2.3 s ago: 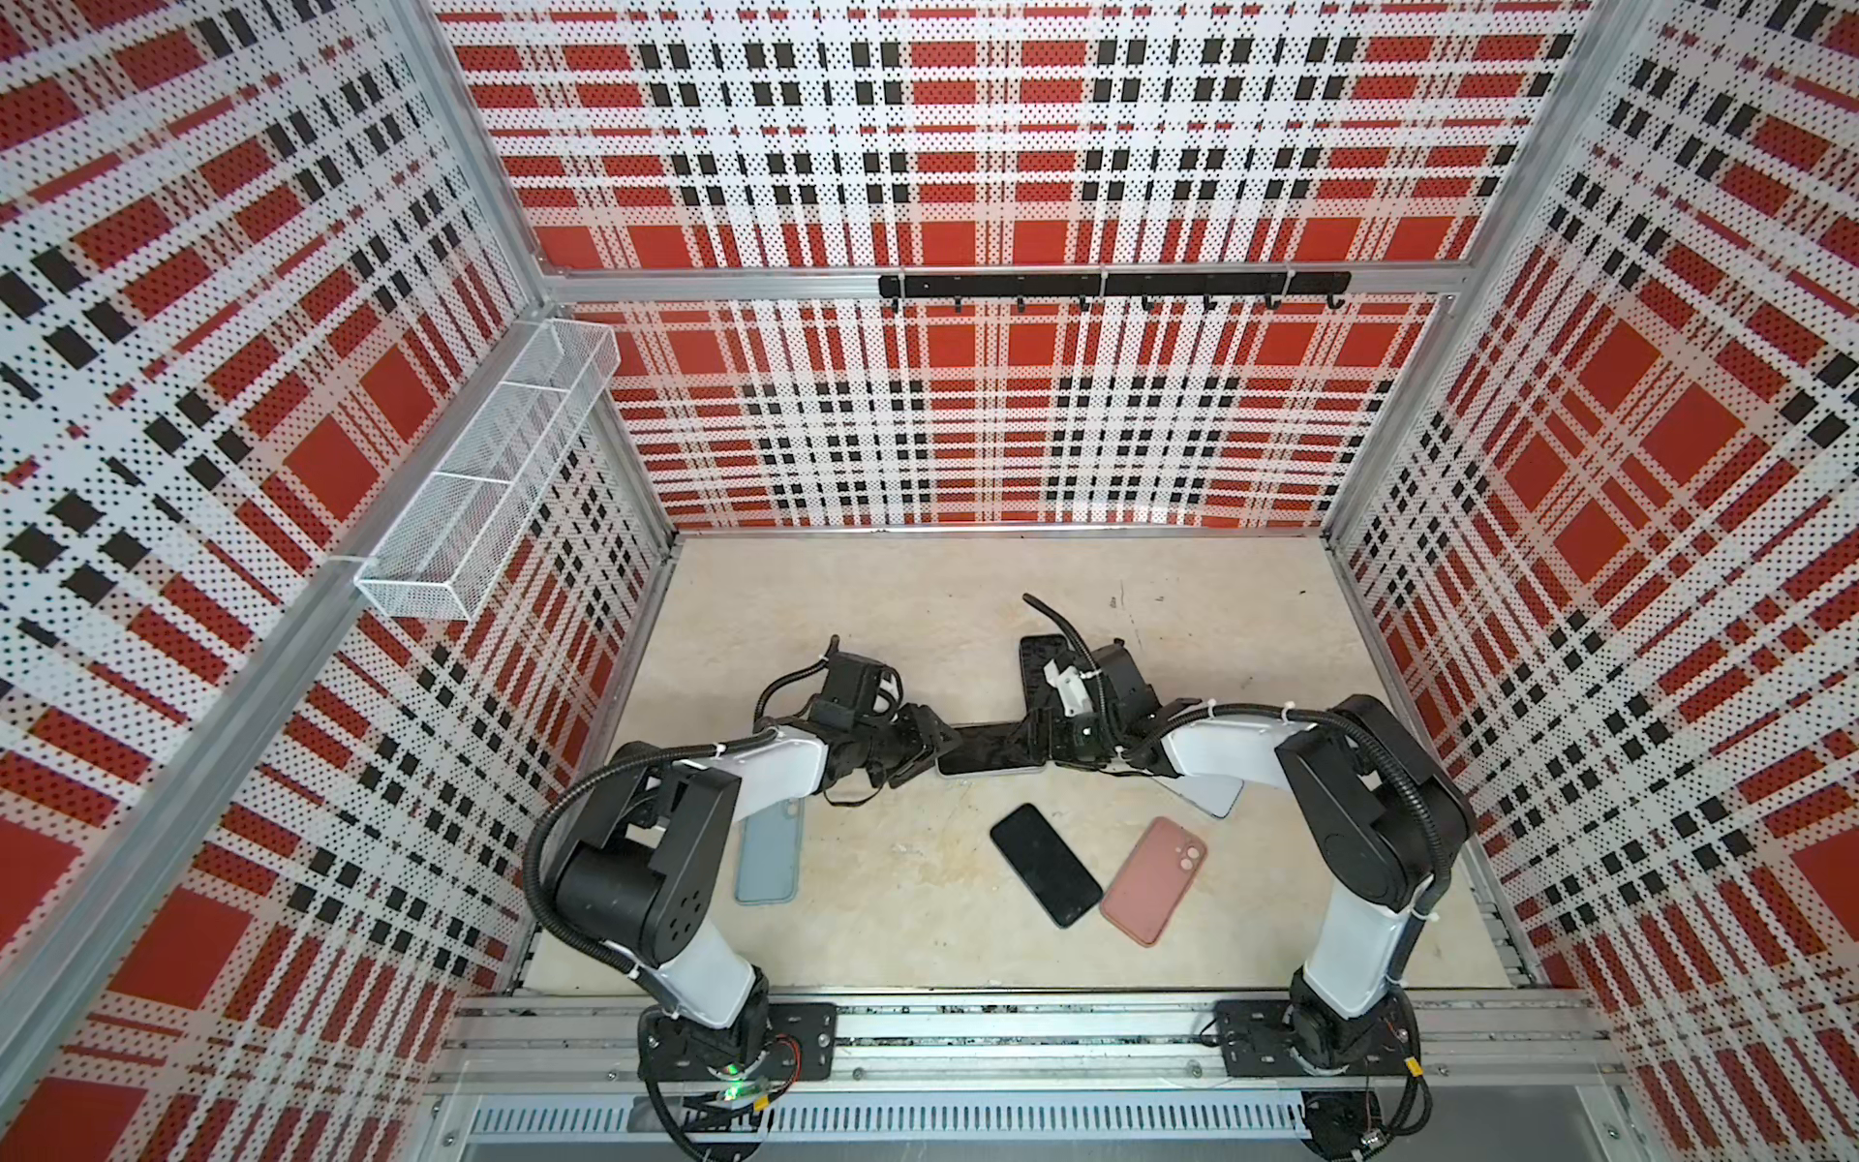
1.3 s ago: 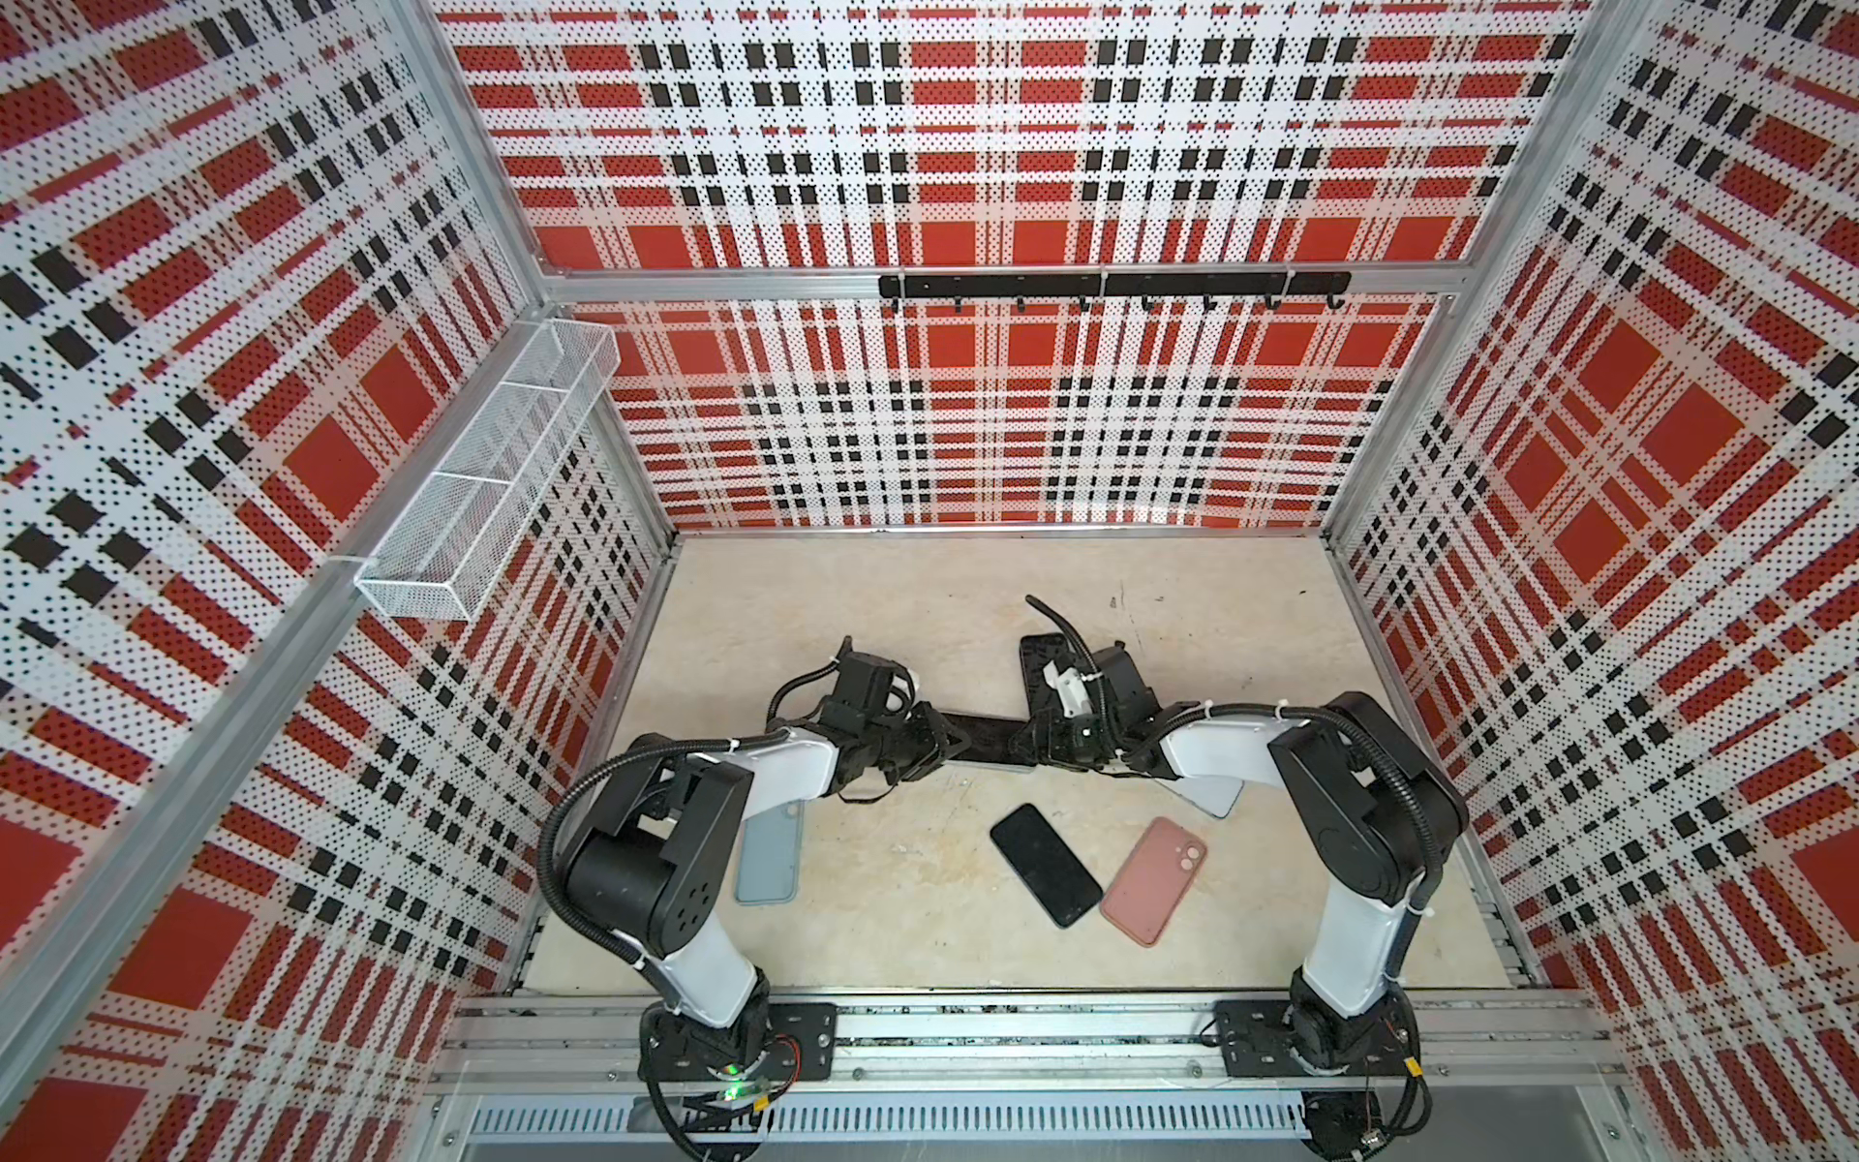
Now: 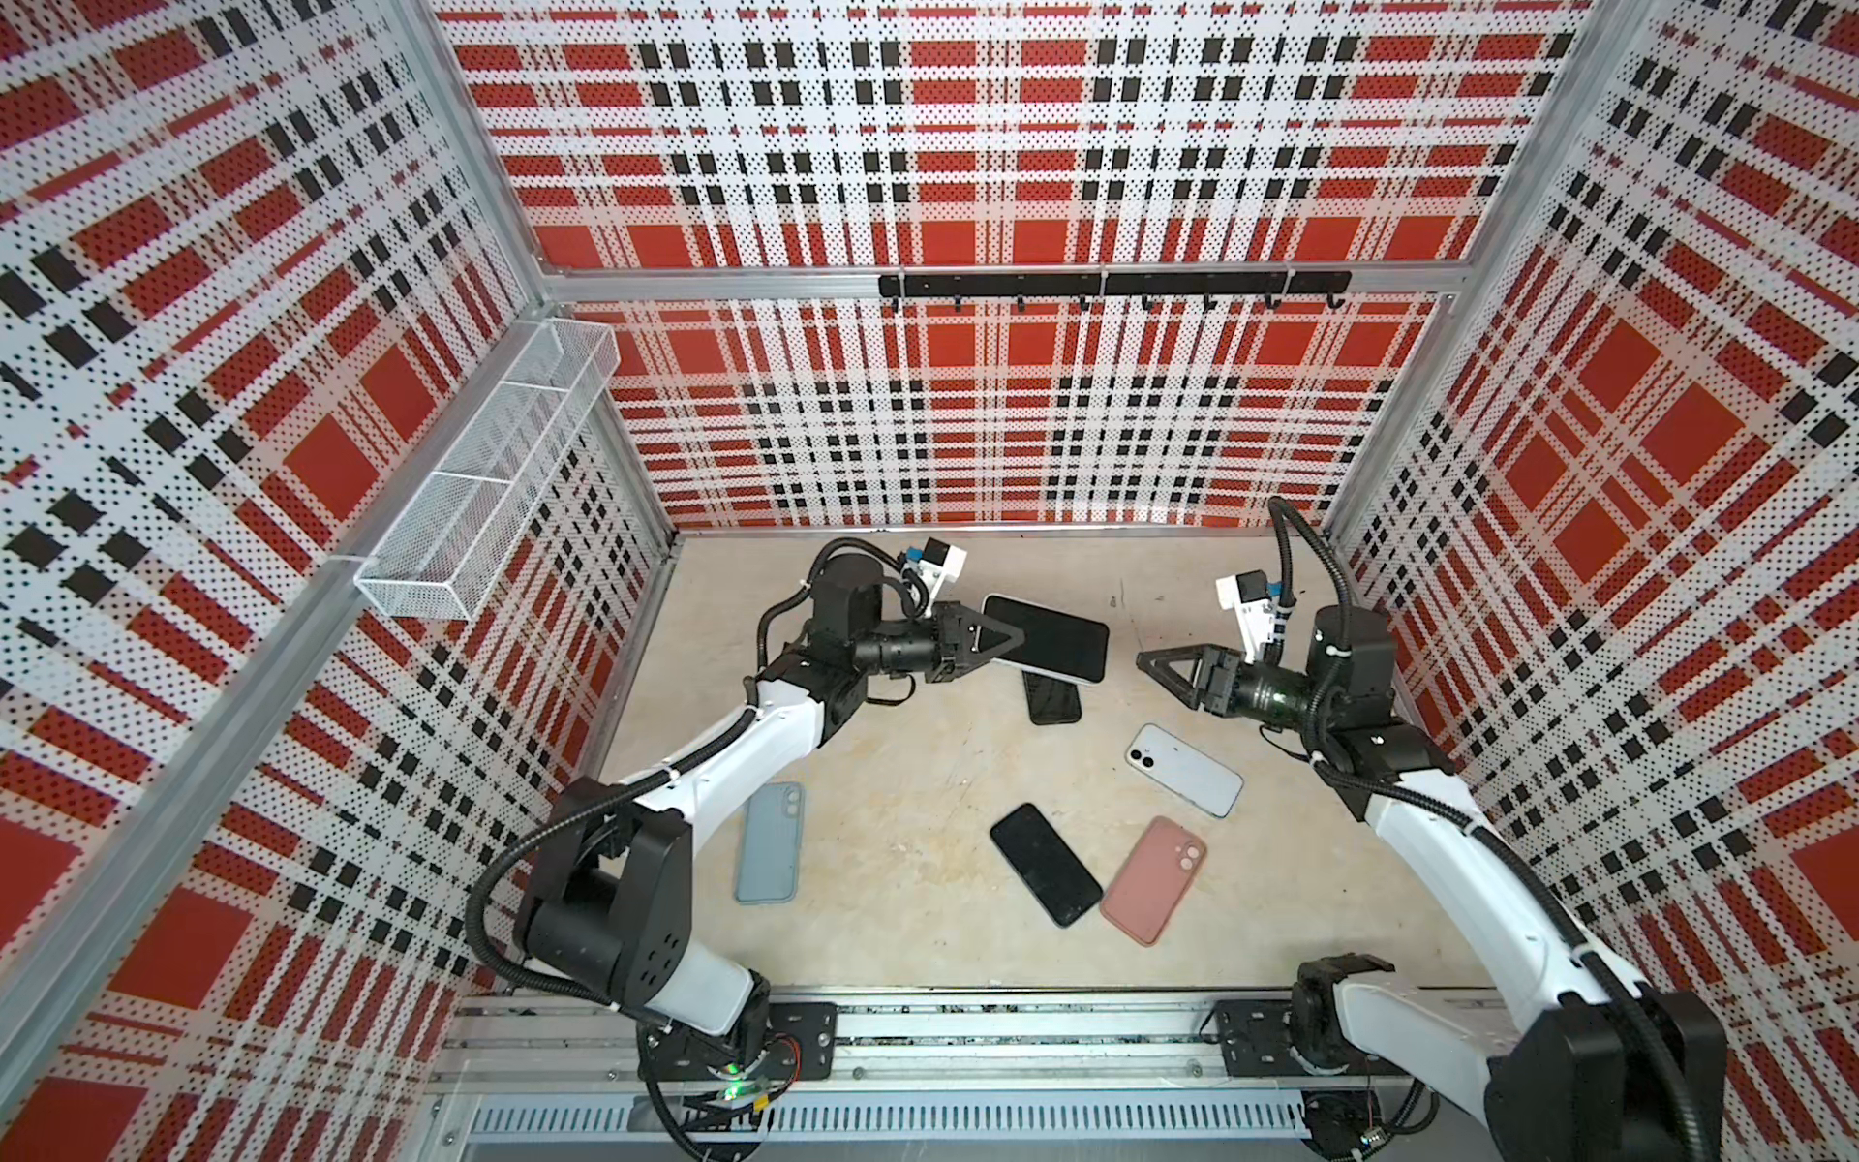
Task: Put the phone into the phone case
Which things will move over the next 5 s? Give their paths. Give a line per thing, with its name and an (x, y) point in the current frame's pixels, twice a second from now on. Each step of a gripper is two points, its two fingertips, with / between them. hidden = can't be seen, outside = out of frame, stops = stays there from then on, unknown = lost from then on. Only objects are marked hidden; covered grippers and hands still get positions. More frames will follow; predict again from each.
black phone with pale rim: (1046, 639) (1077, 634) (1086, 636) (1090, 638) (1092, 641) (1092, 647) (1091, 652) (1083, 648) (1055, 648) (973, 648) (956, 645)
robot's left gripper: (1021, 641)/(1023, 639) (1050, 637)/(1052, 636) (1058, 634)/(1060, 632) (1062, 636)/(1064, 635) (1063, 638)/(1065, 636) (1067, 644)/(1068, 643) (1059, 642)/(1060, 641) (987, 602)/(995, 583) (892, 631)/(916, 602) (840, 648)/(890, 628) (847, 659)/(896, 637)
robot's right gripper: (1138, 662)/(1154, 664) (1133, 679)/(1130, 678) (1132, 677)/(1131, 677) (1135, 660)/(1134, 659) (1138, 631)/(1138, 632) (1137, 646)/(1138, 644) (1133, 656)/(1132, 656) (1133, 651)/(1135, 651) (1083, 649)/(1085, 649) (999, 633)/(1002, 634) (976, 630)/(979, 632)

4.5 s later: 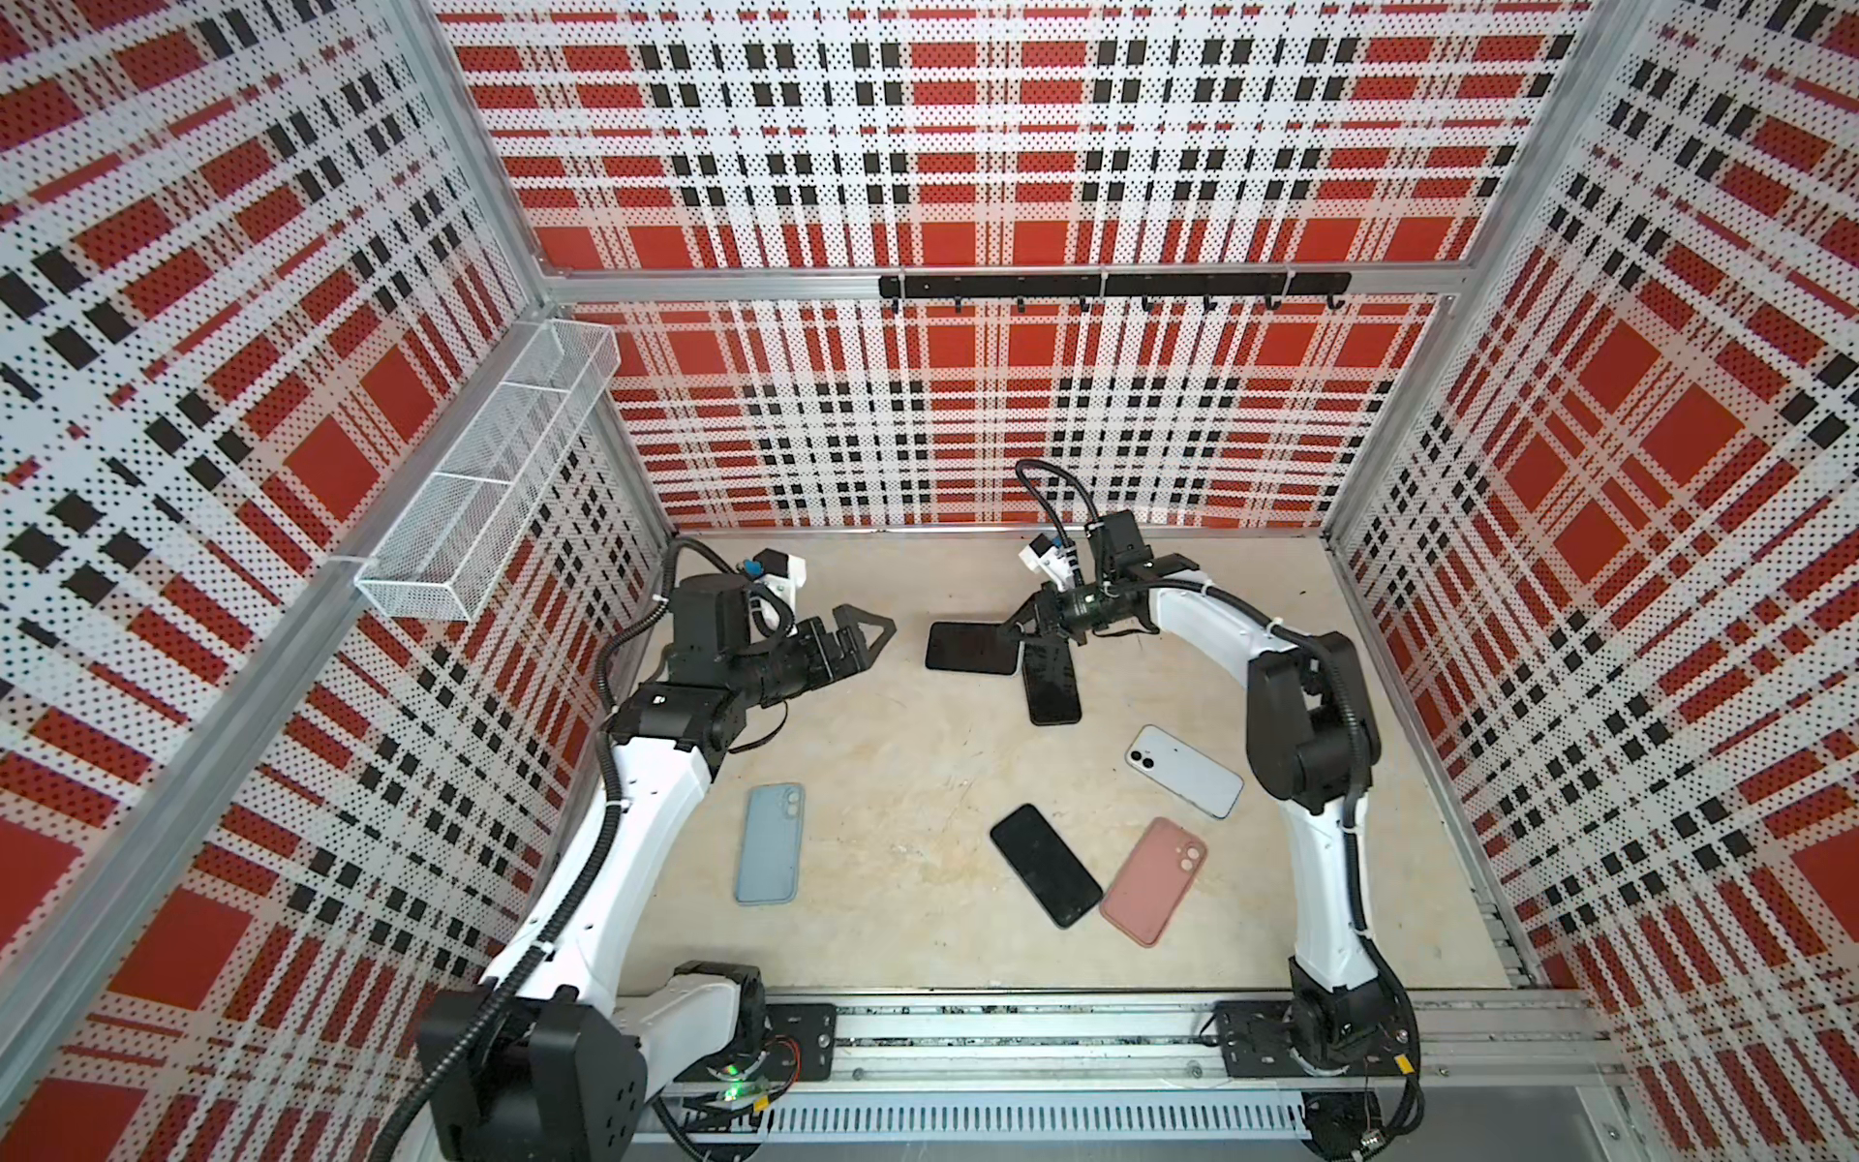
robot's left gripper: (840, 648)/(890, 628) (847, 659)/(896, 637) (843, 666)/(892, 641) (793, 674)/(851, 652) (767, 643)/(829, 629) (877, 723)/(935, 716) (872, 825)/(944, 822) (837, 841)/(907, 824) (836, 844)/(904, 826) (842, 849)/(909, 829) (861, 853)/(921, 826)
robot's right gripper: (999, 633)/(1002, 634) (976, 630)/(979, 632) (975, 631)/(987, 639) (990, 608)/(1012, 616) (1096, 557)/(1136, 550) (1149, 720)/(1207, 707) (1086, 811)/(1136, 791) (1029, 880)/(1087, 846) (1016, 887)/(1071, 854) (1027, 895)/(1075, 865) (1027, 884)/(1060, 857)

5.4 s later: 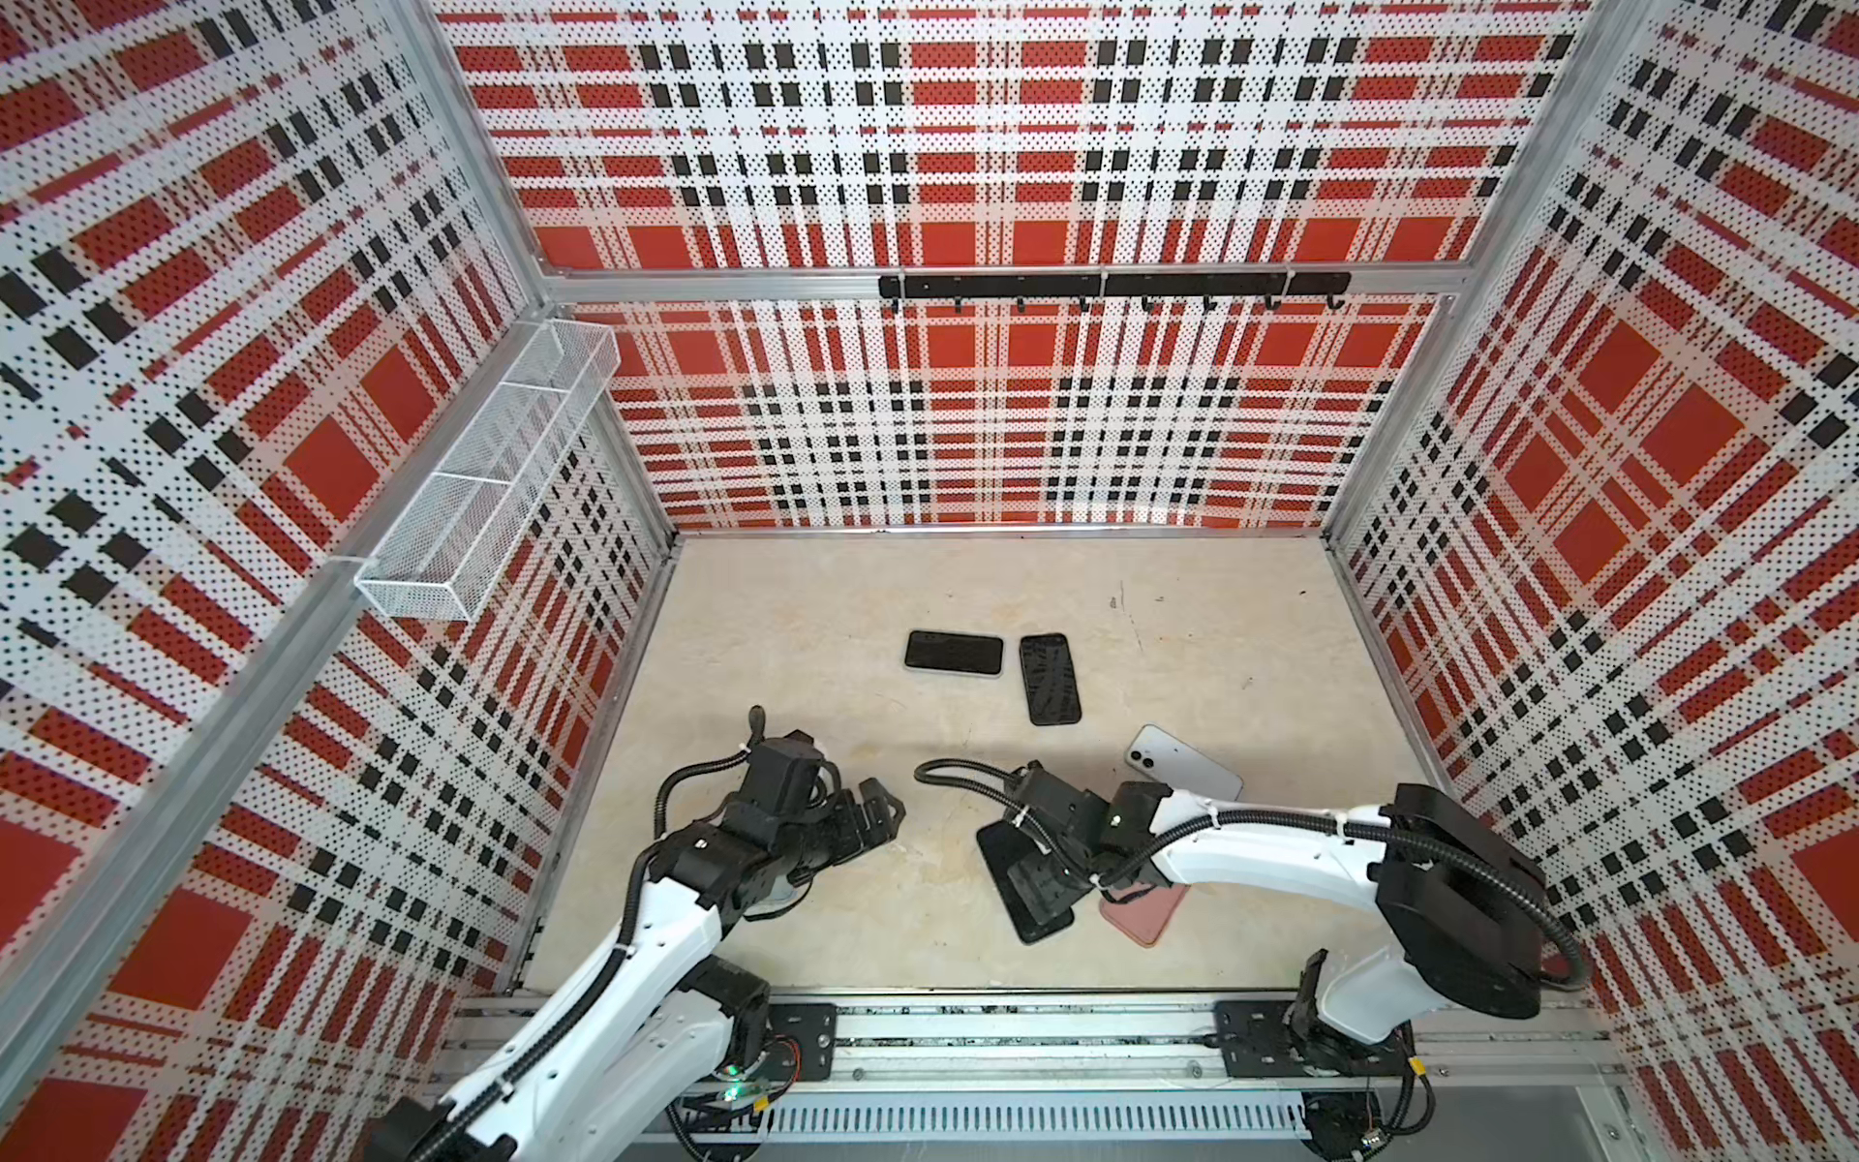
black phone: (1025, 877) (1024, 876) (1021, 872) (1018, 867) (1012, 863) (1002, 866) (1002, 869) (996, 869) (982, 837) (972, 815) (980, 795)
robot's left gripper: (842, 842)/(901, 811) (855, 838)/(915, 808) (939, 788)/(998, 770) (978, 790)/(1031, 776) (972, 817)/(1020, 803) (935, 841)/(987, 824) (935, 810)/(987, 791) (953, 820)/(1004, 805) (929, 821)/(970, 808) (955, 815)/(980, 805) (958, 815)/(962, 813)
robot's right gripper: (1025, 891)/(1073, 856) (1029, 900)/(1085, 874) (1007, 953)/(1060, 941) (1010, 919)/(1059, 917) (1020, 883)/(1068, 885) (1001, 870)/(1049, 871) (1010, 934)/(1063, 923) (993, 912)/(1043, 908) (987, 869)/(1034, 870) stops

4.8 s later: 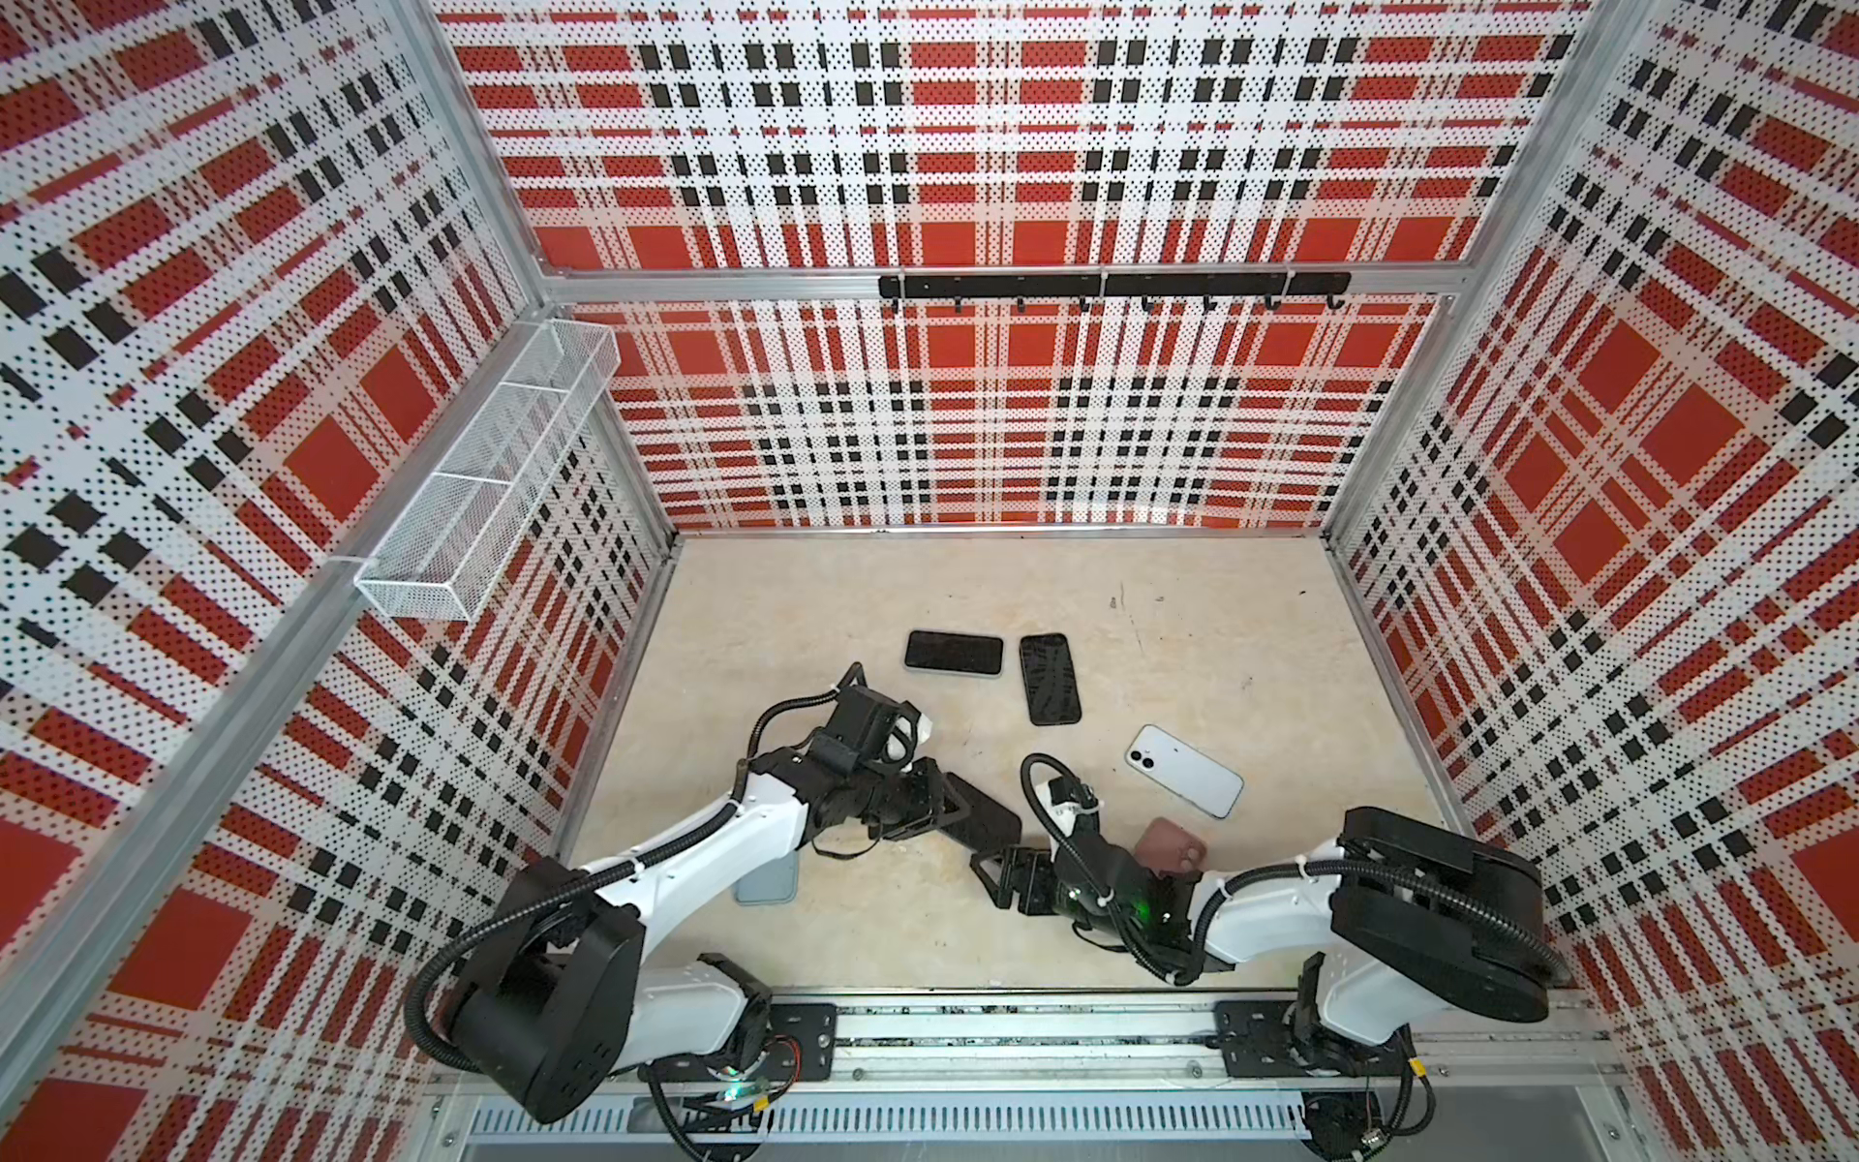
black phone: (970, 813) (994, 769) (1018, 724) (1033, 720) (1039, 720) (1040, 719) (1040, 718) (1084, 731) (1102, 758) stops
light blue phone case: (770, 842) (770, 842) (770, 842) (770, 842) (770, 842) (770, 842) (770, 842) (770, 842) (770, 842) (775, 846) (816, 837)
robot's left gripper: (958, 815)/(968, 810) (955, 811)/(959, 809) (987, 720)/(989, 720) (995, 716)/(997, 716) (1000, 721)/(1002, 720) (1003, 719)/(1004, 719) (997, 709)/(1004, 706) (886, 713)/(919, 692) (780, 829)/(822, 810) (786, 847)/(805, 840) (834, 830)/(834, 830)
robot's right gripper: (976, 862)/(1019, 864) (1029, 840)/(1077, 838) (1104, 779)/(1136, 770) (1068, 788)/(1068, 777) (1069, 762)/(1066, 754) (1075, 732)/(1074, 729) (1070, 725)/(1069, 724) (1110, 738)/(1111, 737) (1124, 774)/(1127, 773) stops

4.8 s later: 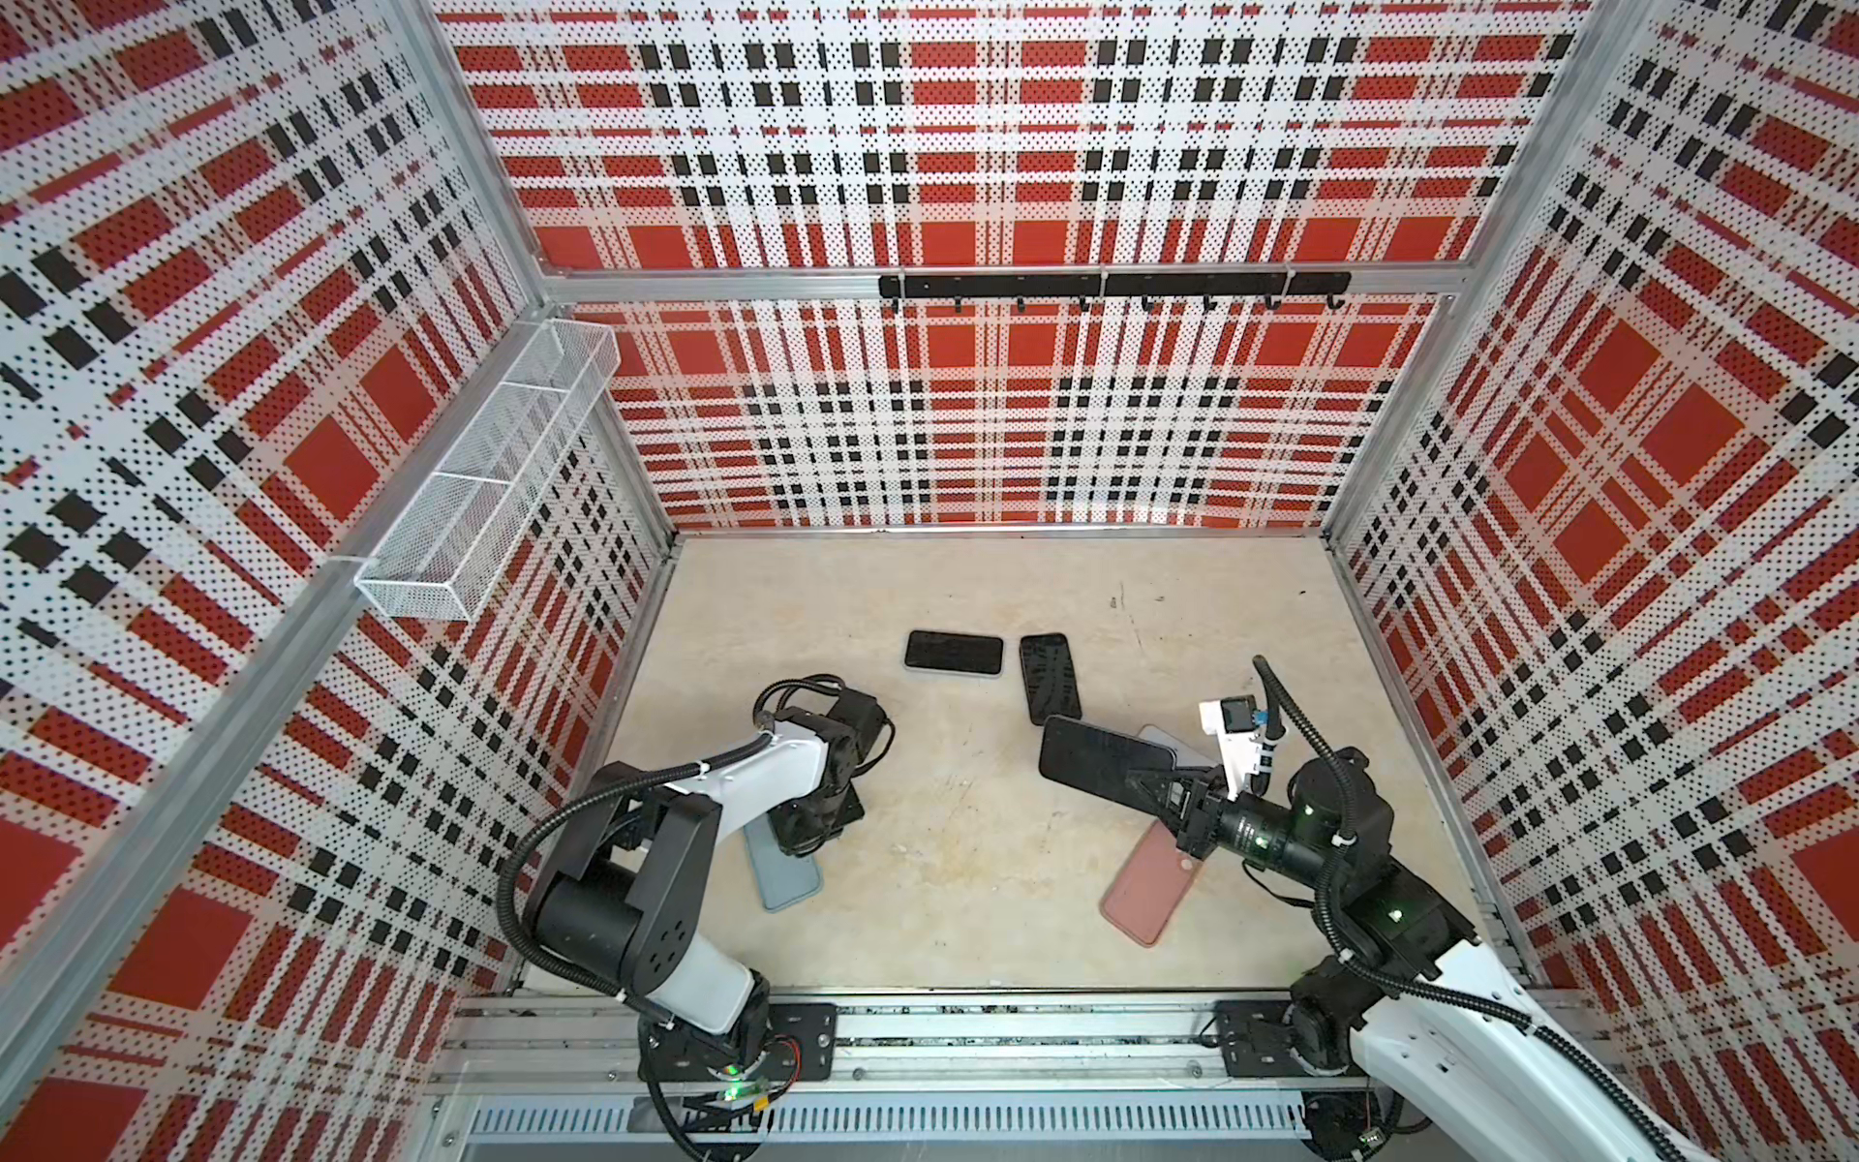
black phone: (1110, 764) (1118, 767) (1125, 770) (1131, 773) (1137, 776) (1139, 780) (1118, 787) (1072, 802) (1022, 795) (990, 799) (977, 794)
light blue phone case: (779, 848) (871, 819) (901, 814) (930, 809) (953, 805) (954, 800) (963, 786) (970, 808) stops
robot's left gripper: (809, 838)/(813, 837) (894, 798)/(894, 798) (969, 788)/(979, 774) (920, 726)/(947, 729) (893, 760)/(916, 771) (905, 771)/(908, 772) (912, 785)/(912, 785) (909, 811)/(927, 809) (882, 791)/(930, 762) (897, 818)/(934, 781) (905, 819)/(939, 782)
robot's right gripper: (1129, 774)/(1131, 773) (1138, 778)/(1140, 776) (1151, 785)/(1153, 784) (1159, 792)/(1161, 790) (1157, 791)/(1159, 789) (1161, 793)/(1164, 792) (1139, 799)/(1142, 798) (1090, 804)/(1093, 804) (1031, 799)/(1033, 799) (1003, 792)/(1005, 793) (992, 797)/(995, 798)

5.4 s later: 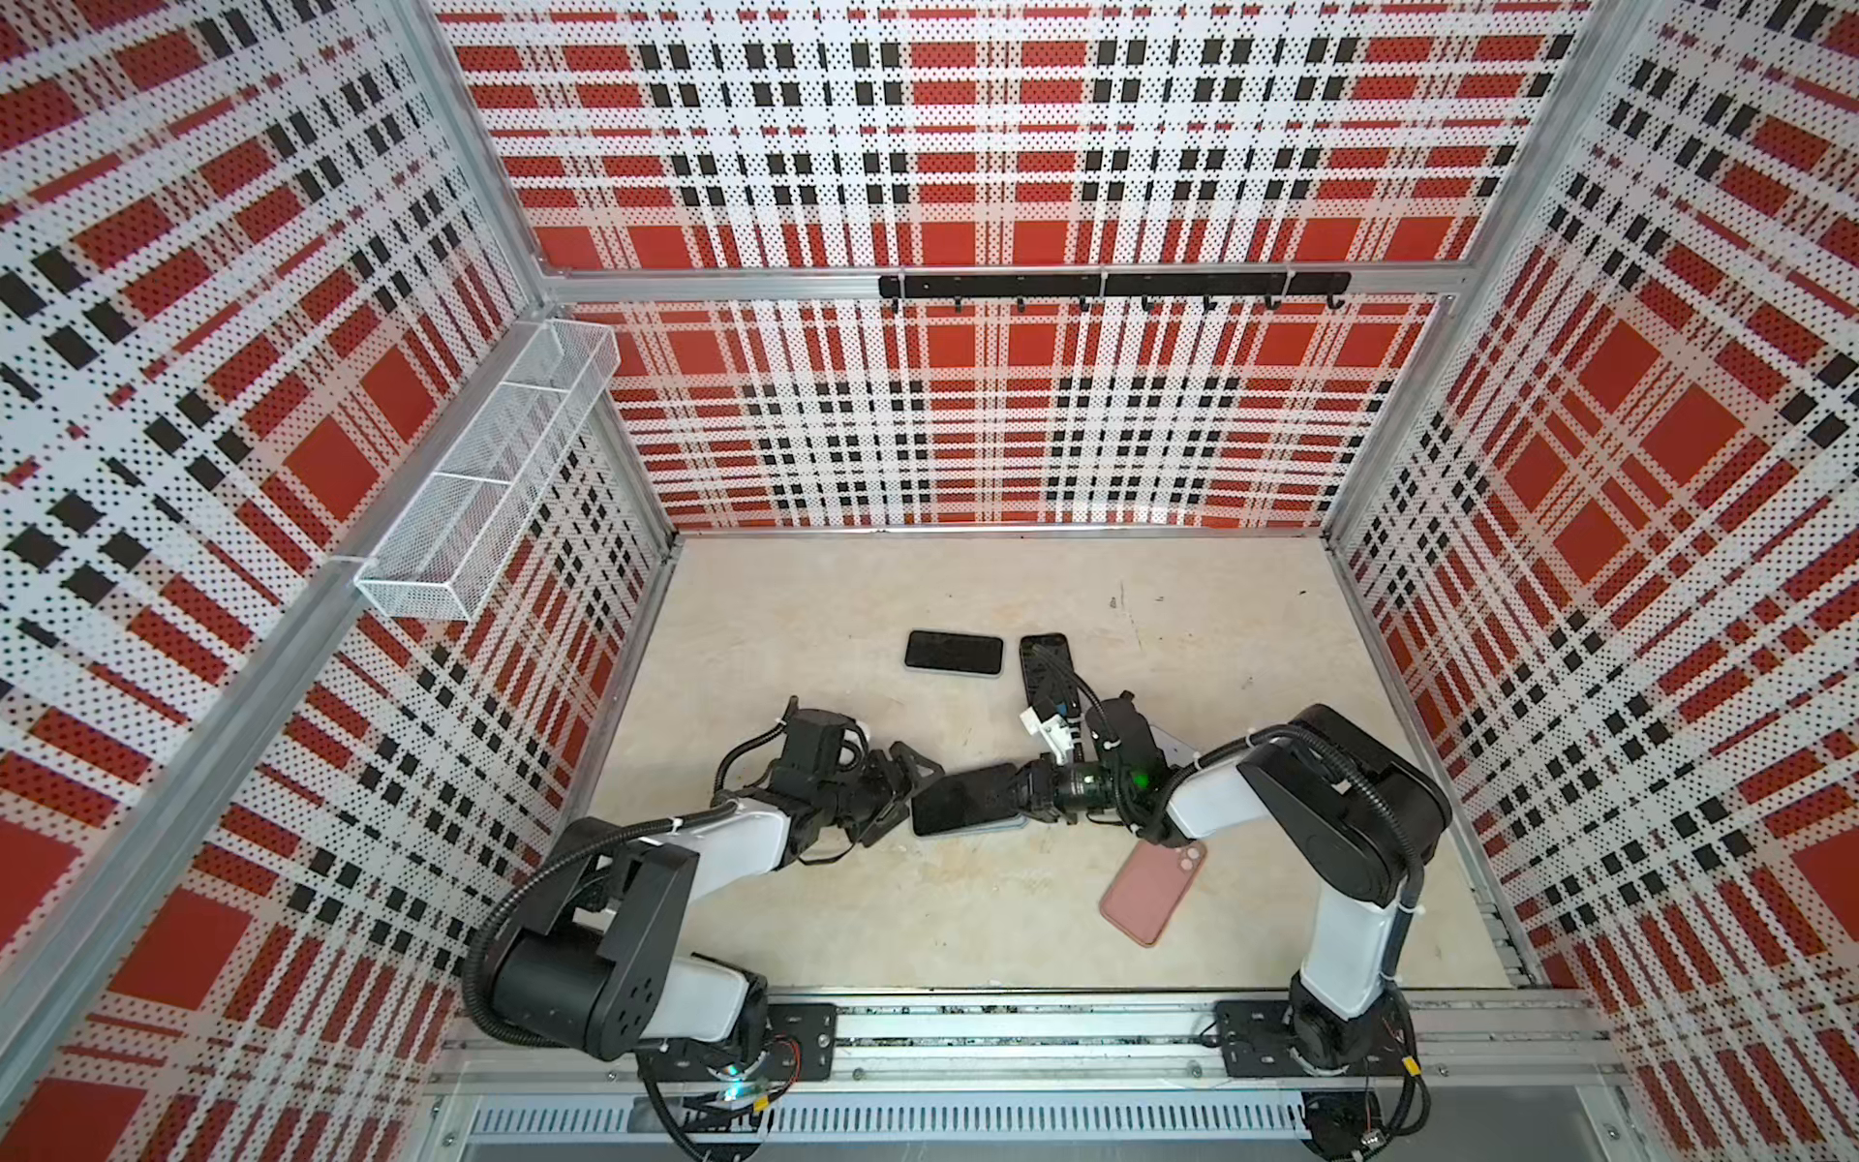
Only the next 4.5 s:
robot's left gripper: (911, 810)/(943, 774) (913, 808)/(944, 772) (913, 809)/(943, 773) (911, 813)/(936, 784) (898, 799)/(934, 775) (911, 785)/(934, 778) (907, 790)/(931, 784) (900, 794)/(935, 782) (874, 830)/(909, 818) (876, 838)/(915, 819)
robot's right gripper: (988, 798)/(989, 799) (988, 807)/(1004, 810) (994, 804)/(1030, 799) (1013, 790)/(1055, 781) (1010, 794)/(1051, 784) (1010, 790)/(1050, 780) (1014, 784)/(1053, 775) (1018, 786)/(1059, 777) (1012, 806)/(1056, 802) (1009, 802)/(1048, 800)

